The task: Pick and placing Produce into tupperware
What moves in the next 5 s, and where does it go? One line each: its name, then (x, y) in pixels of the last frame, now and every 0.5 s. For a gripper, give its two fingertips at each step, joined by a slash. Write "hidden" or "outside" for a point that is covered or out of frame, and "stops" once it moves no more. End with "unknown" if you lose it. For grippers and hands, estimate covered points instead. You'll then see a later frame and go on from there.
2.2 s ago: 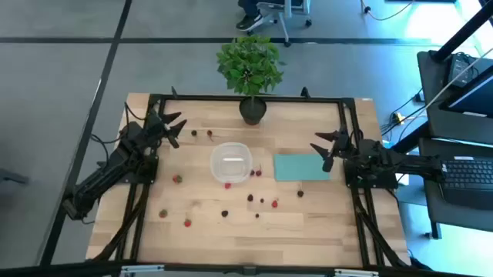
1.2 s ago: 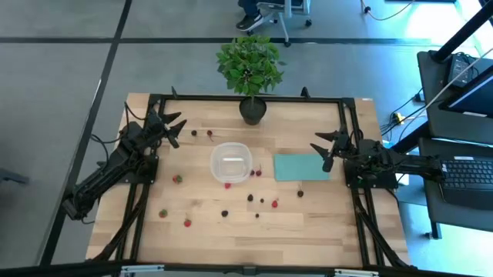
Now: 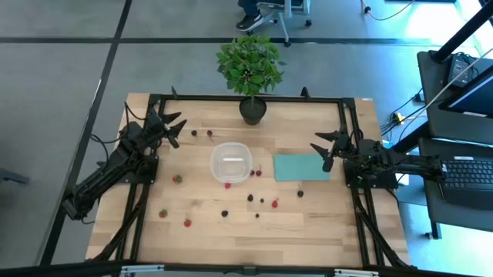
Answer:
robot's left gripper: (182, 114)/(187, 120) (182, 114)/(187, 120) (182, 114)/(187, 120) (182, 114)/(187, 120) (182, 114)/(187, 120) (181, 112)/(186, 119) (189, 125)/(191, 134) (193, 123)/(196, 130) (194, 129)/(197, 136) stops

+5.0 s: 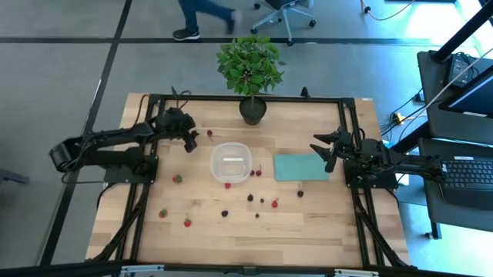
robot's left gripper: (196, 127)/(199, 134) (193, 130)/(196, 137) (194, 129)/(196, 137) (195, 133)/(197, 140) (196, 133)/(198, 140) (194, 134)/(196, 141) (193, 135)/(196, 141) (194, 137)/(195, 140) (199, 136)/(201, 139) (220, 135)/(220, 140) (233, 157)/(233, 162)

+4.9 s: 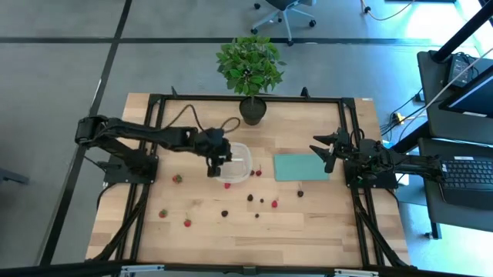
robot's left gripper: (232, 155)/(232, 160) (234, 158)/(234, 163) (234, 157)/(234, 163) (234, 157)/(234, 163) (226, 149)/(226, 158) (216, 134)/(218, 143) (206, 128)/(208, 137) (209, 126)/(209, 134) (211, 129)/(211, 137) (211, 132)/(210, 140) (211, 133)/(210, 140)

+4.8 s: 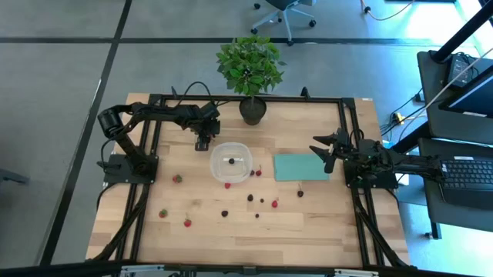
robot's left gripper: (211, 132)/(210, 140) (210, 135)/(210, 139) (209, 130)/(209, 134) (224, 138)/(224, 142) (232, 155)/(231, 159) (228, 157)/(227, 161) (226, 158)/(226, 162) (228, 158)/(228, 162) (228, 156)/(227, 164) (233, 146)/(232, 154) (215, 137)/(215, 145)

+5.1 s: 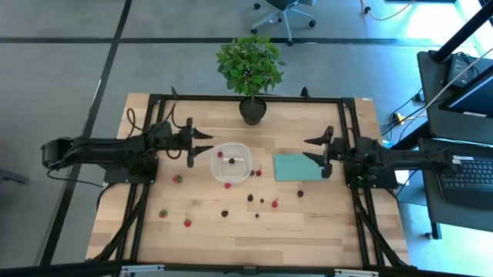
dark red cherry: (259, 172) (259, 172) (259, 172) (259, 172) (259, 172) (256, 171) (252, 168) (246, 165) (241, 162) stops
robot's right gripper: (302, 153)/(303, 142) (278, 159)/(279, 148) (261, 175)/(261, 164) (258, 179)/(258, 168) (258, 179)/(259, 169) (258, 178)/(259, 170) (257, 172)/(258, 169) (242, 167)/(242, 163) stops

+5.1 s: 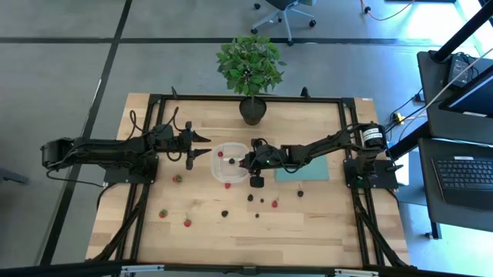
dark red cherry: (241, 163) (240, 175) stops
robot's right gripper: (240, 166)/(240, 163) (240, 168)/(240, 161) (244, 169)/(244, 161) (258, 175)/(258, 167) (254, 177)/(254, 169) stops

